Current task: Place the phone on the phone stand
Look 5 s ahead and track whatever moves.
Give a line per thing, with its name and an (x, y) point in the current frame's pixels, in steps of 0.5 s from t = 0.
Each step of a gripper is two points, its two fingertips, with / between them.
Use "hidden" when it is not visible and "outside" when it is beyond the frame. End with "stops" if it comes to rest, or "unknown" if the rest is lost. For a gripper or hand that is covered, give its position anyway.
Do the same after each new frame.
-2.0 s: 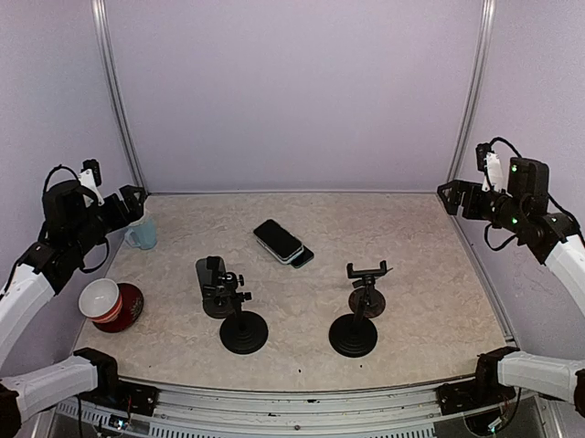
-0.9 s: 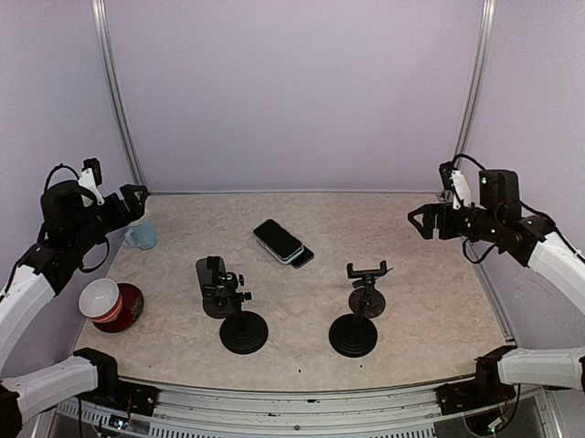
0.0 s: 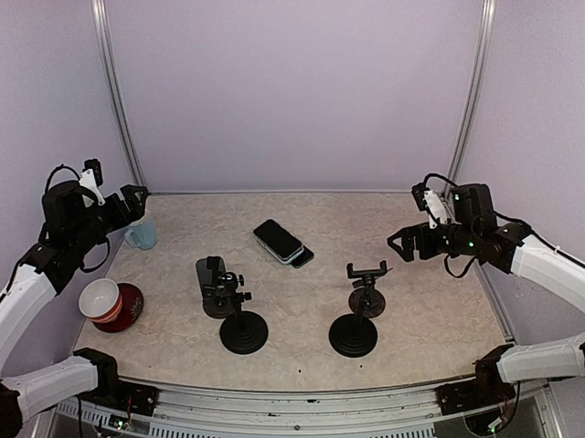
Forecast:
tall black clamp phone stand: (357, 316) (357, 316) (357, 316) (357, 316) (357, 316) (357, 316) (357, 316) (357, 316) (354, 312) (345, 290) (340, 260)
robot's right gripper: (388, 241)/(417, 232) (383, 257)/(408, 246) (375, 265)/(398, 252) (376, 261)/(400, 249) (382, 256)/(405, 242) (381, 267)/(392, 248) (371, 266)/(378, 250) (370, 273)/(375, 261) (367, 279)/(367, 274) (360, 258)/(360, 253) (354, 219)/(357, 218)

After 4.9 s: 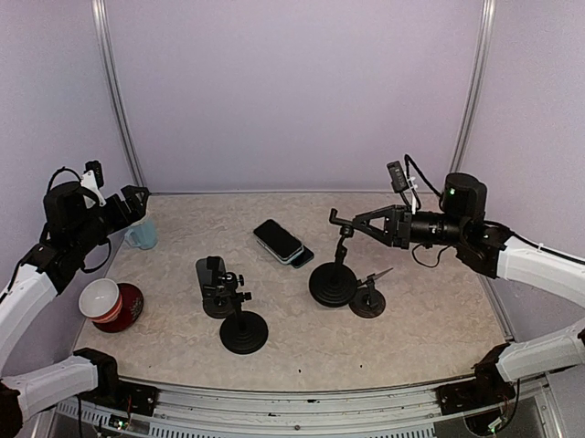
tall black clamp phone stand: (336, 266) (352, 244) (366, 237) (374, 235) (380, 235) (390, 240) (395, 245) (396, 248) stops
robot's right gripper: (354, 223)/(356, 221) (366, 194)/(372, 196) (381, 184)/(387, 189) (389, 181)/(395, 187) (394, 179)/(401, 184) (398, 191)/(406, 195) (400, 195)/(420, 208) (408, 190)/(436, 207) (372, 254)/(402, 266) (365, 266)/(390, 278) (369, 268)/(383, 274)

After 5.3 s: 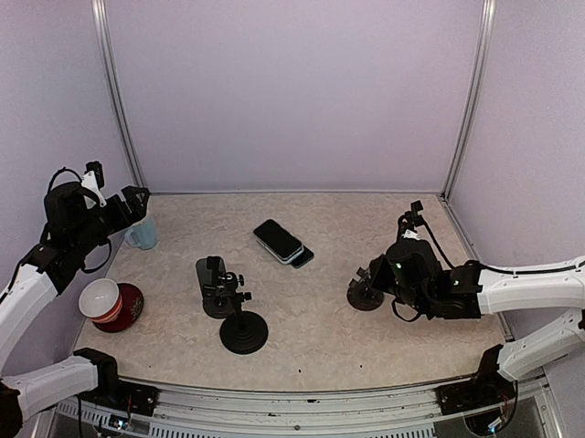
small plate phone stand with round base: (367, 287) (367, 292) (367, 292) (367, 292) (367, 292) (366, 290) (361, 286) (342, 263) (317, 257) (310, 285) (312, 295)
robot's right gripper: (371, 264)/(377, 266) (363, 246)/(366, 246) (362, 258)/(379, 265) (367, 259)/(384, 268) (368, 268)/(387, 277) (369, 271)/(381, 276) (373, 270)/(373, 270) (343, 245)/(343, 245) (317, 242)/(317, 242) (315, 269)/(315, 269) (314, 274)/(315, 273)

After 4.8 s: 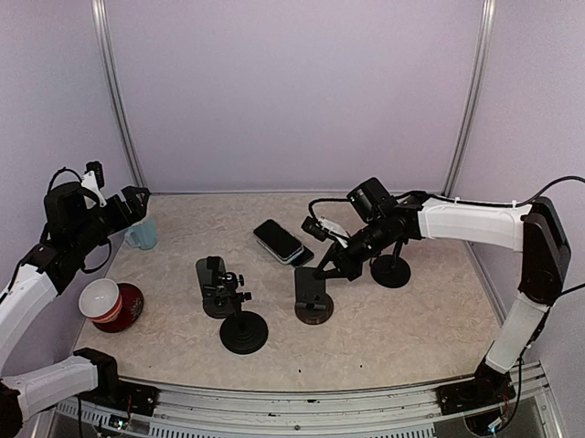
small plate phone stand with round base: (313, 296) (312, 294) (312, 294) (312, 294) (312, 294) (312, 294) (312, 292) (313, 289) (315, 257) (321, 210) (326, 192)
robot's right gripper: (316, 276)/(316, 276) (315, 272)/(320, 262) (305, 261)/(330, 238) (294, 264)/(333, 252) (294, 265)/(336, 264) (294, 269)/(336, 272) (296, 271)/(332, 274) (300, 271)/(328, 272) (299, 238)/(328, 235) (316, 183)/(341, 180) (319, 171)/(341, 167)

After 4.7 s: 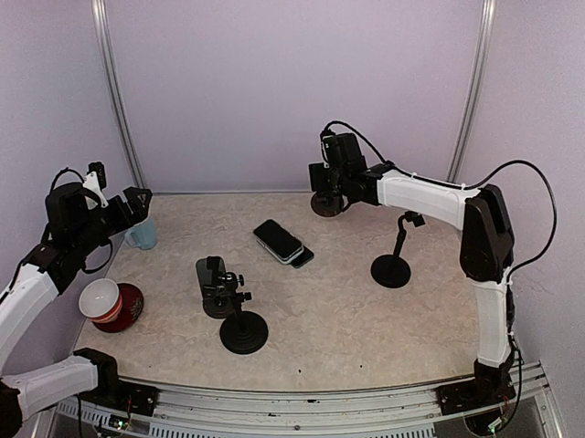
small plate phone stand with round base: (324, 190) (328, 194) (331, 197) (334, 199) stops
robot's right gripper: (315, 173)/(339, 170) (322, 177)/(343, 173) (323, 184)/(343, 181) (326, 185)/(345, 182) (324, 185)/(347, 181) (323, 178)/(351, 173) (284, 162)/(316, 147) (265, 247)/(289, 226) (268, 252)/(293, 232) (270, 252)/(295, 234) (274, 255)/(296, 241)

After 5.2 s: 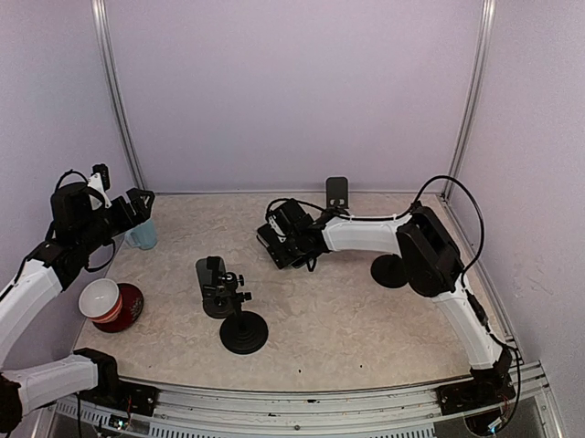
small plate phone stand with round base: (215, 288) (215, 288) (215, 288) (215, 288) (215, 288) (215, 288) (215, 288) (215, 288) (216, 288) (217, 279) (222, 244)
black phone with light case: (281, 241) (305, 266) (312, 278) (314, 307) (321, 302) stops
black phone with pale blue edge: (282, 245) (304, 270) (308, 276) stops
robot's left gripper: (125, 208)/(152, 194) (124, 208)/(151, 194) (133, 212)/(161, 199) (155, 224)/(186, 213) (181, 254)/(215, 245) (188, 269)/(223, 261) (193, 271)/(224, 265) (194, 272)/(229, 266) (200, 272)/(229, 269) (205, 261)/(230, 261) (207, 228)/(227, 230)
robot's right gripper: (277, 257)/(298, 243) (302, 282)/(323, 267) (314, 299)/(335, 281) (316, 328)/(335, 306) (324, 325)/(344, 304) stops

